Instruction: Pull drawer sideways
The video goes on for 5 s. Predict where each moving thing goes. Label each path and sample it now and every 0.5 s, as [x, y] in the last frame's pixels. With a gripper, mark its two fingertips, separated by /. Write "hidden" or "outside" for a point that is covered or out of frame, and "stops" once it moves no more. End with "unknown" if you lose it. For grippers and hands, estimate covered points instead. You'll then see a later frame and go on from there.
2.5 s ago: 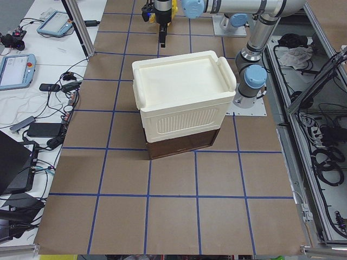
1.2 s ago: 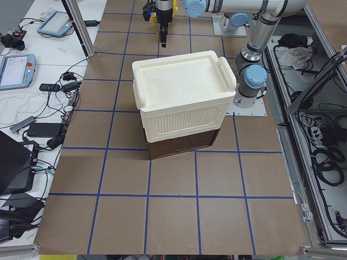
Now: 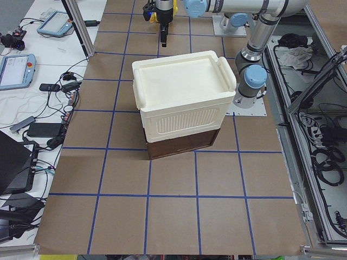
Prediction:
robot gripper: [164, 47]/[163, 43] [162, 47]/[162, 43] [161, 48]/[161, 44] [161, 56]/[160, 52] [161, 67]/[160, 62] [161, 76]/[160, 71] [160, 82]/[159, 78] [160, 86]/[159, 82] [161, 89]/[160, 84] stops

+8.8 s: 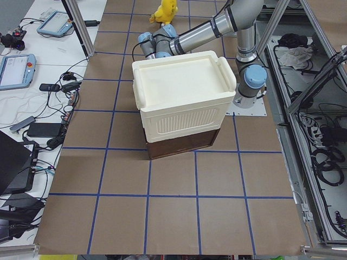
robot gripper: [162, 90]/[162, 88] [162, 90]/[161, 88] [162, 89]/[161, 88] [162, 88]/[161, 87] [162, 87]/[162, 85] [163, 85]/[162, 83] [162, 83]/[162, 82] [162, 82]/[162, 80] [162, 80]/[161, 79] [162, 79]/[161, 77] [161, 77]/[161, 76]

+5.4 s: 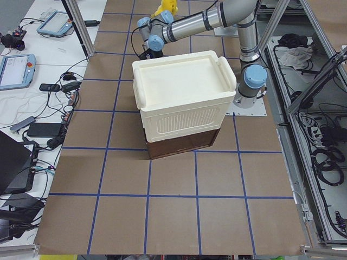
robot gripper: [161, 76]/[160, 74] [161, 75]/[160, 72] [160, 74]/[159, 70] [160, 72]/[159, 67] [159, 68]/[158, 63] [157, 61]/[156, 57] [156, 54]/[154, 50] [154, 47]/[153, 43] [154, 46]/[152, 41] [158, 44]/[157, 39] [163, 42]/[162, 37]

